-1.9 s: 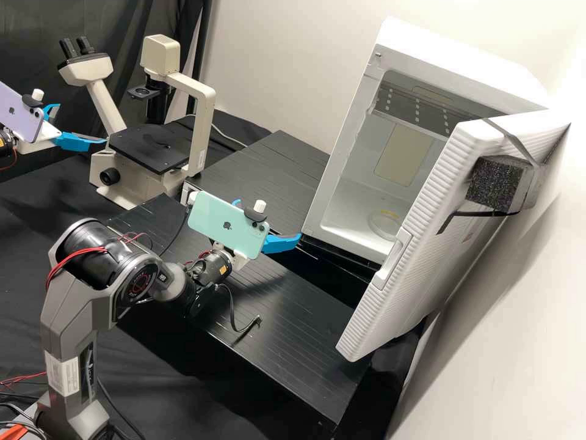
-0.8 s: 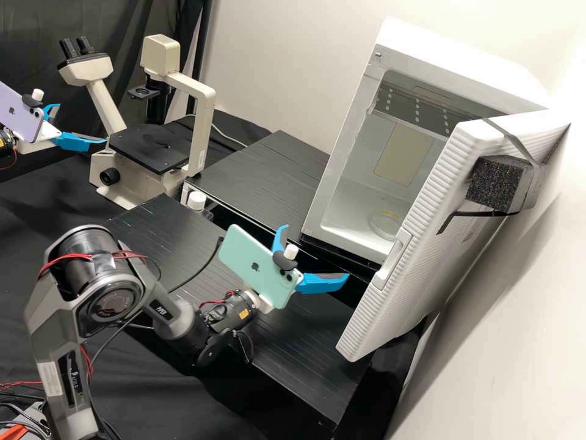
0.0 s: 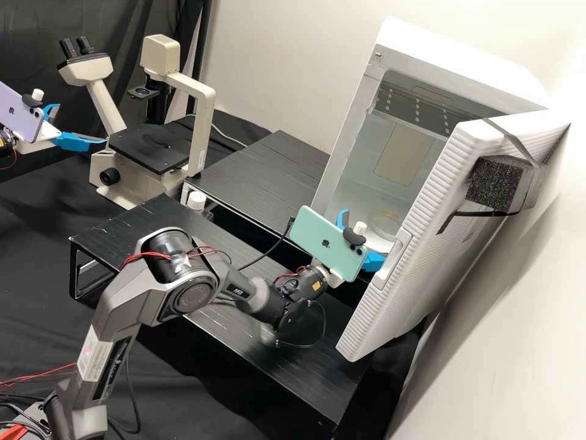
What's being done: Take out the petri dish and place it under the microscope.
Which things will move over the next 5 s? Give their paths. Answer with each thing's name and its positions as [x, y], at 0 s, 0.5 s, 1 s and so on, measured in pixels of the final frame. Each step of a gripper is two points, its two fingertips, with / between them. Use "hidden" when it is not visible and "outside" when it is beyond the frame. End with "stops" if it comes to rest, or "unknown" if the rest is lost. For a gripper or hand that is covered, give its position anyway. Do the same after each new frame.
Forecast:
robot's right gripper: [407, 259]/[347, 214] [414, 249]/[354, 209] [417, 251]/[358, 213] [415, 243]/[354, 211] [413, 246]/[354, 212] [421, 247]/[362, 215] [409, 240]/[375, 221] stops

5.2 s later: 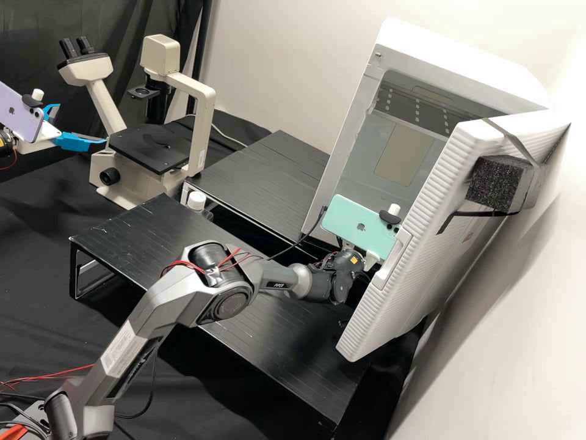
clear petri dish: hidden [384, 222] [368, 236] [329, 239] [283, 238] [201, 185] [172, 155] [164, 149] [158, 147] [153, 145] [155, 142]
robot's right gripper: [407, 238]/[372, 217] [410, 231]/[376, 207] [392, 247]/[355, 224] [365, 263]/[329, 239] [309, 250]/[269, 229] [219, 188]/[174, 179] [196, 156]/[154, 145] [185, 151]/[146, 142] [173, 146]/[135, 138] [171, 144]/[134, 139] [174, 142]/[139, 137]

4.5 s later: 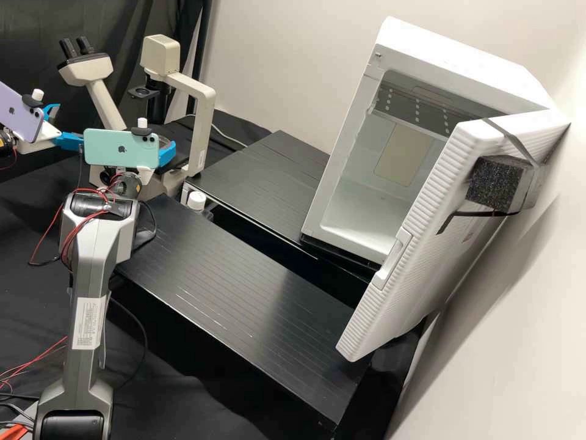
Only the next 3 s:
robot's right gripper: [171, 144]/[134, 139] [174, 142]/[139, 137] [176, 143]/[141, 137] [189, 150]/[130, 140] [189, 152]/[129, 142] [178, 156]/[111, 152] [189, 182]/[117, 177]

